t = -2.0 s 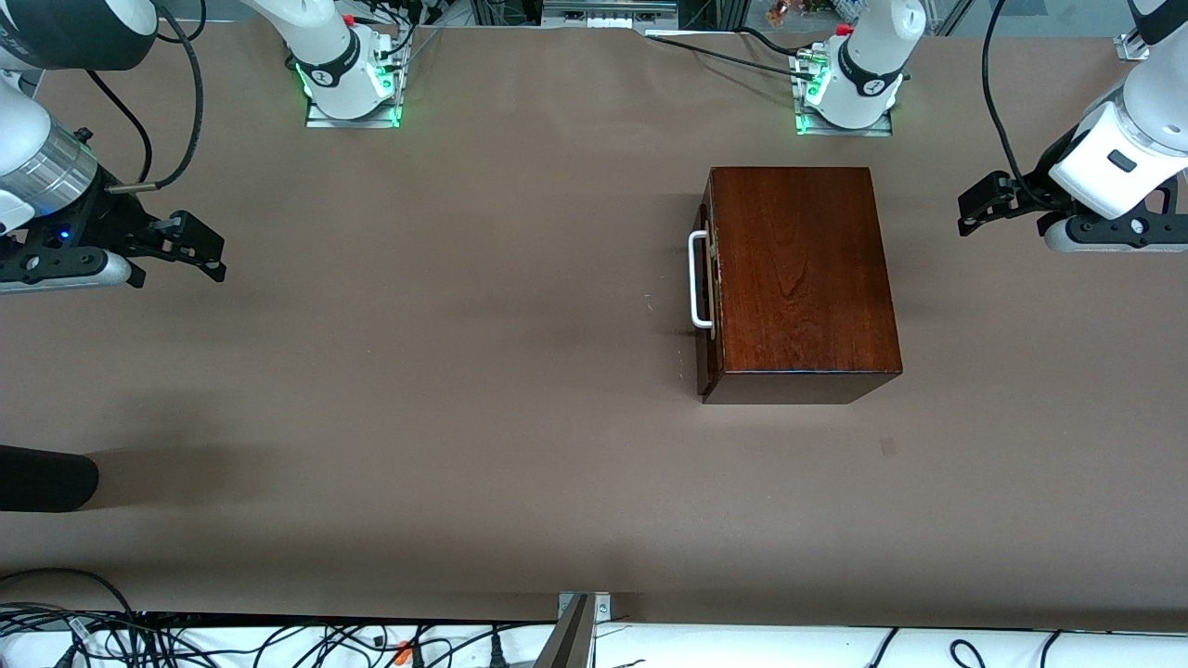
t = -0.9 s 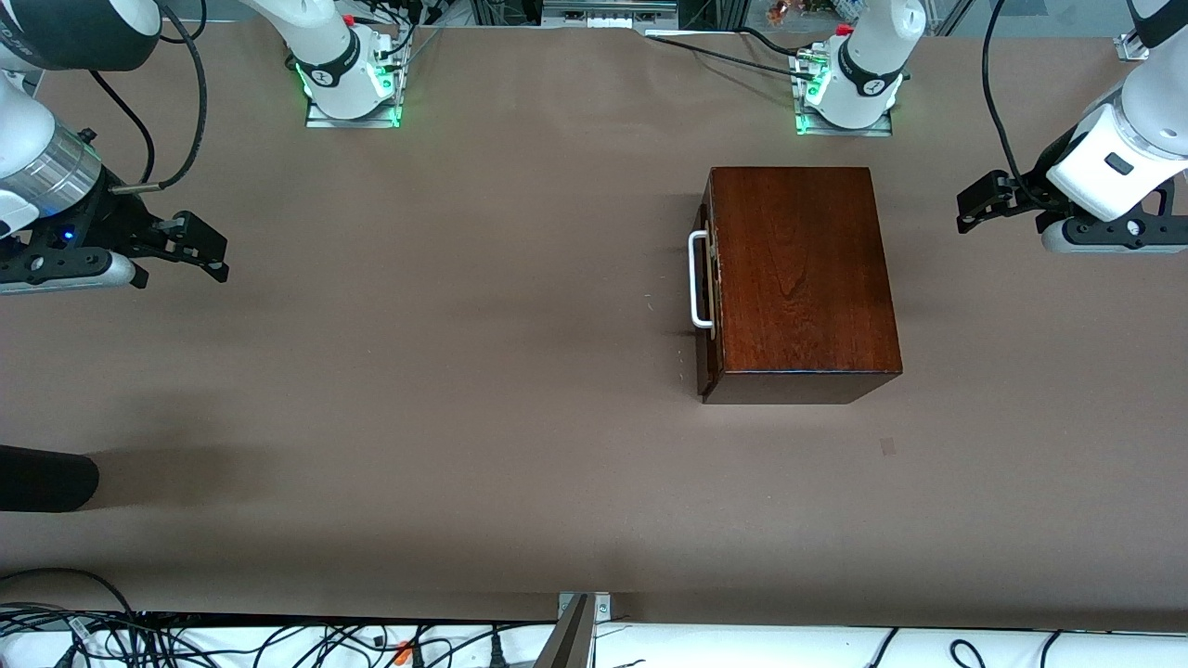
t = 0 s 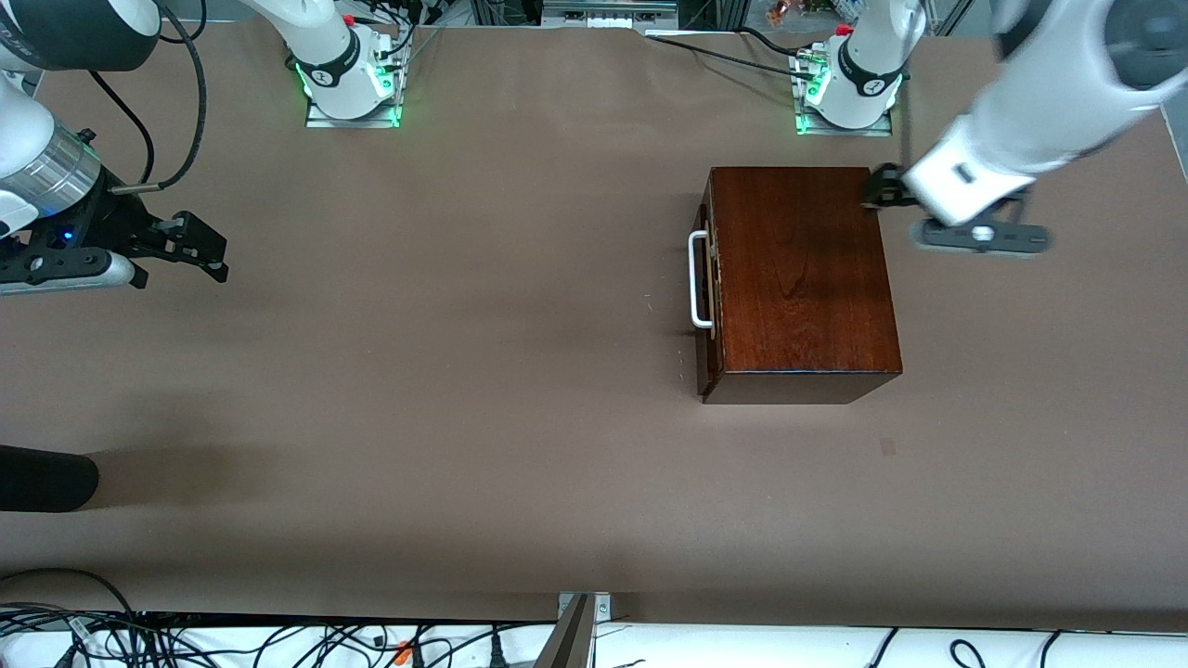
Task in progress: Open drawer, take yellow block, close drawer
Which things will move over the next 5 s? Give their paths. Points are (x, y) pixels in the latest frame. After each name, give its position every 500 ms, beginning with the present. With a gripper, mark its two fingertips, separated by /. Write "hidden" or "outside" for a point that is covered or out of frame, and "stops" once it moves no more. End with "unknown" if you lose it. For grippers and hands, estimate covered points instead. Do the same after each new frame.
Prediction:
wooden drawer with white handle: (789, 284) (789, 284) (789, 284) (789, 284) (789, 284) (789, 284) (789, 284) (783, 284) (776, 284) (755, 284) (745, 284)
robot's left gripper: (870, 209)/(941, 215) (730, 227)/(796, 229) (643, 244)/(700, 242) (627, 262)/(679, 258) (636, 268)/(687, 263) (647, 272)/(696, 265) (648, 281)/(696, 273) (645, 285)/(693, 276) (638, 286)/(687, 276) (602, 287)/(653, 278) (598, 289)/(649, 279)

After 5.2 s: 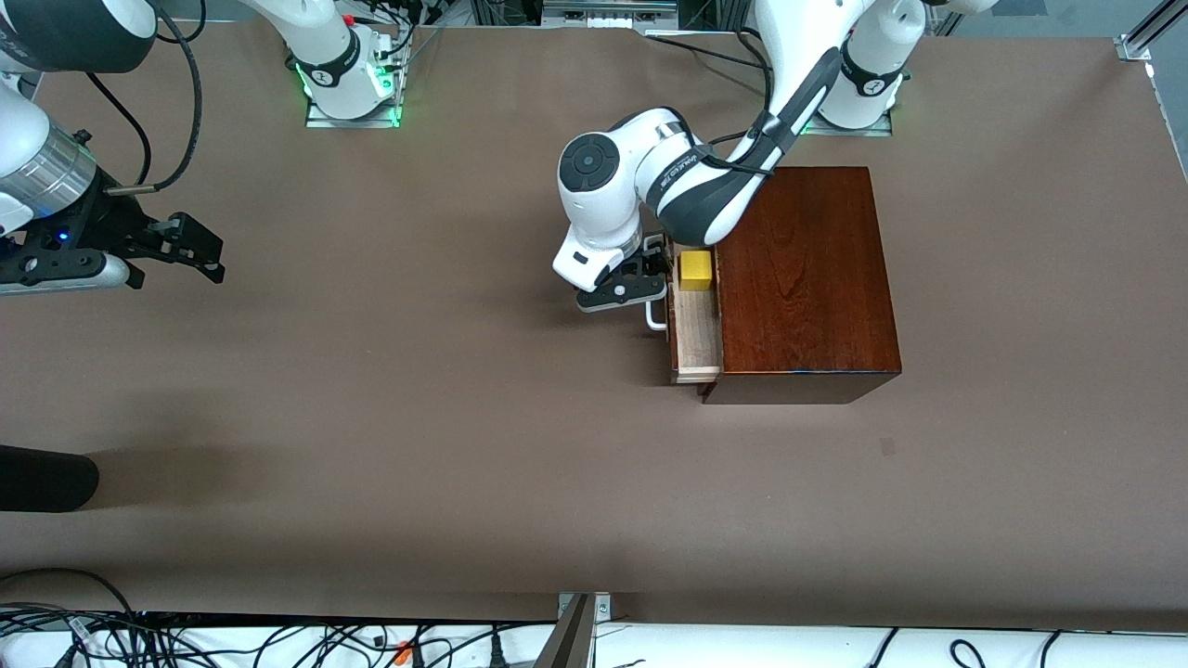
robot's left gripper: (598, 289)/(649, 279) (584, 288)/(635, 279) (577, 289)/(631, 280) (630, 270)/(691, 263) (792, 270)/(867, 272) (899, 238)/(975, 246) (949, 248)/(1023, 251) (968, 246)/(1040, 247) (974, 235)/(1046, 231) stops
robot's right gripper: (144, 282)/(218, 277) (144, 282)/(218, 277) (144, 282)/(217, 277) (145, 282)/(218, 277) (196, 276)/(268, 264) (338, 266)/(402, 236) (549, 240)/(583, 193) (651, 260)/(668, 214) (675, 274)/(681, 230) (675, 283)/(679, 241) (676, 285)/(680, 242)

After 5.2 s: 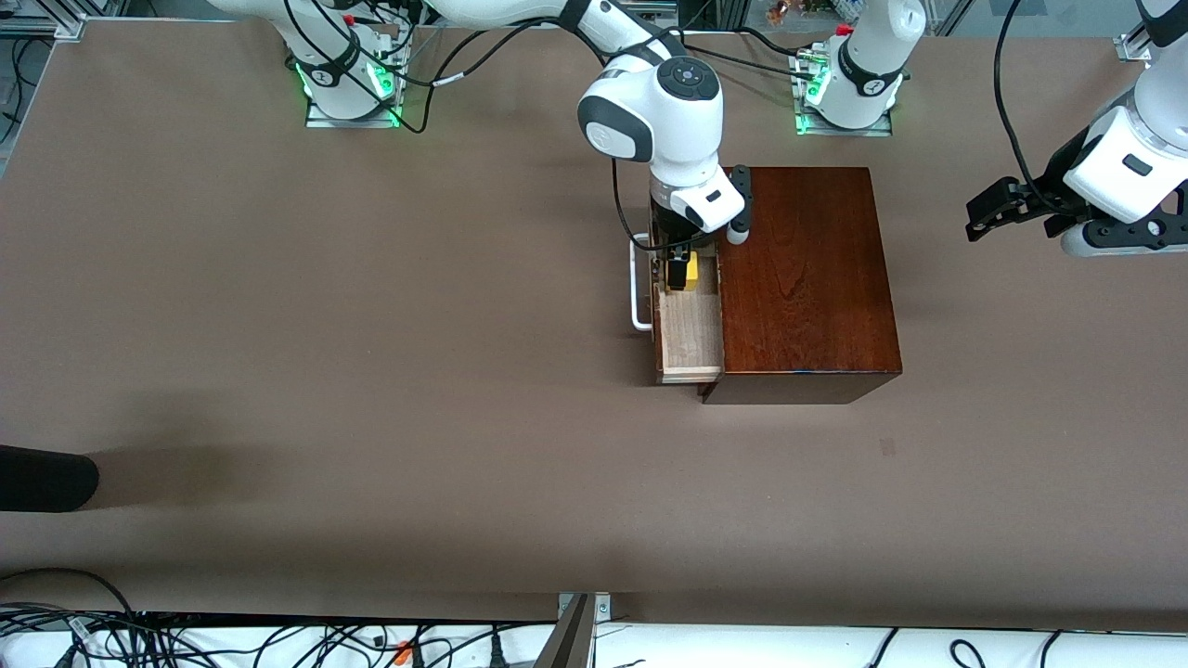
yellow block: (681, 269) (681, 269) (681, 269) (672, 261) (660, 251) (561, 304) (419, 378) (355, 376) (331, 370) stops
robot's left gripper: (971, 233)/(1044, 230) (971, 233)/(1044, 230) (970, 231)/(1043, 228) (969, 231)/(1042, 227) (969, 230)/(1041, 226) (967, 229)/(1040, 226) (890, 208)/(963, 213) (740, 196)/(803, 219) (643, 213)/(685, 259) (590, 229)/(598, 283) (609, 248)/(604, 298)
robot's right gripper: (677, 286)/(681, 243) (677, 286)/(681, 245) (678, 285)/(680, 254) (679, 283)/(681, 258) (668, 265)/(676, 237) (557, 320)/(582, 291) (383, 386)/(417, 365) (329, 377)/(361, 365) (315, 367)/(345, 360) (309, 377)/(338, 373) (307, 376)/(338, 374)

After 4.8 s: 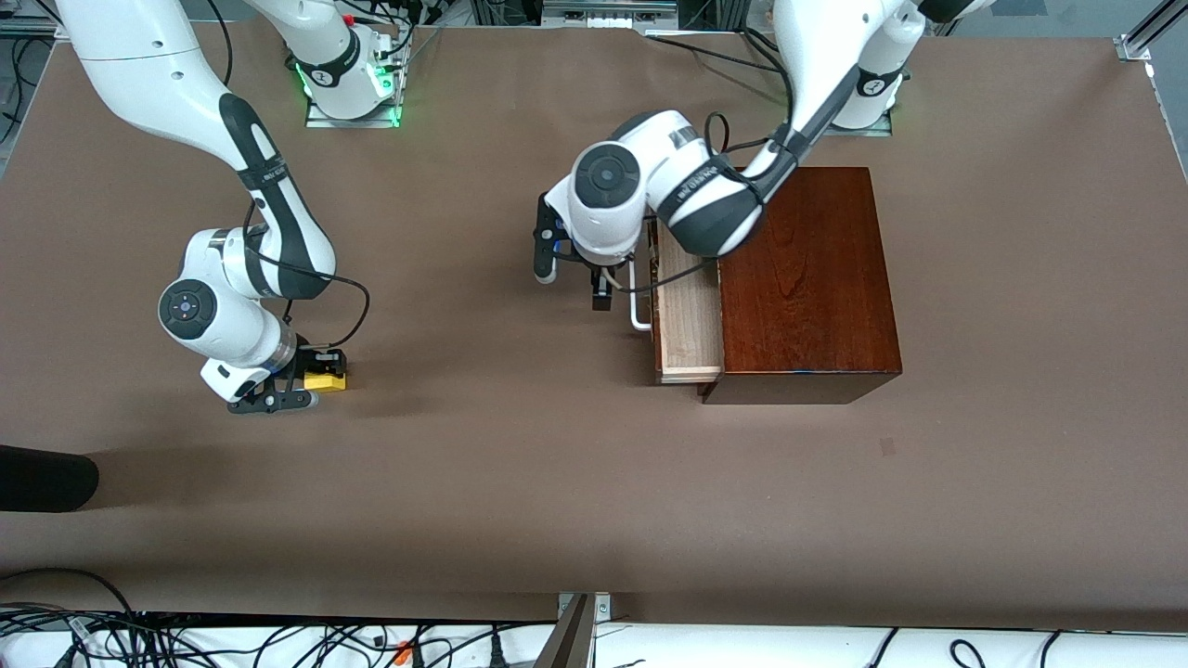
wooden drawer with white handle: (730, 284) (731, 284) (762, 284) (787, 284) stops
robot's left gripper: (605, 246)/(602, 297) (626, 258)/(622, 308) (657, 260)/(654, 311) (685, 274)/(683, 326) (673, 267)/(676, 321) (719, 240)/(757, 290) (848, 255)/(909, 295) (985, 274)/(1066, 289) (992, 236)/(1068, 236) (986, 236)/(1060, 236) (981, 236)/(1055, 237)
robot's right gripper: (309, 376)/(338, 373) (277, 380)/(328, 376) (204, 307)/(269, 299) (154, 246)/(227, 236) (139, 250)/(213, 242) (138, 250)/(213, 242) (144, 240)/(218, 232) (148, 230)/(220, 222) (147, 230)/(219, 222) stops

